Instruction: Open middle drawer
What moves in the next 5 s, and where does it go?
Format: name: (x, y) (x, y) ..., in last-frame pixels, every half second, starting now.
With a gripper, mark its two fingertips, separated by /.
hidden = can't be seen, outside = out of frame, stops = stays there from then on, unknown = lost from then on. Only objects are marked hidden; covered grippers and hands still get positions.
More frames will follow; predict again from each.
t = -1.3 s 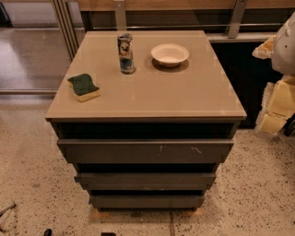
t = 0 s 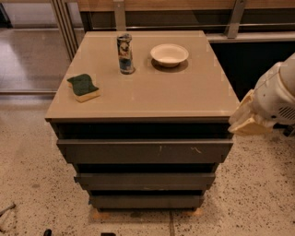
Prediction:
robot gripper: (230, 121)/(229, 130) (209, 165)/(210, 170) (203, 177)/(204, 182) (204, 191)/(205, 196) (200, 202)/(201, 207) (197, 205)/(198, 210) (192, 195)/(192, 220) (186, 178)/(187, 230) (180, 170)/(182, 227) (174, 167)/(176, 221) (172, 166)/(174, 217)

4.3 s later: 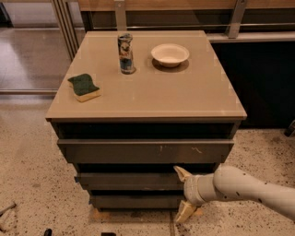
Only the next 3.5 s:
dark gray drawer: (145, 180) (145, 180) (145, 180) (145, 180) (145, 180) (145, 183) (145, 185) (145, 187)
robot gripper: (175, 167)/(177, 222) (173, 166)/(175, 219) (171, 165)/(172, 215) (170, 165)/(171, 212) (171, 166)/(171, 212) (171, 170)/(174, 219) (171, 175)/(176, 225) (171, 178)/(178, 229)

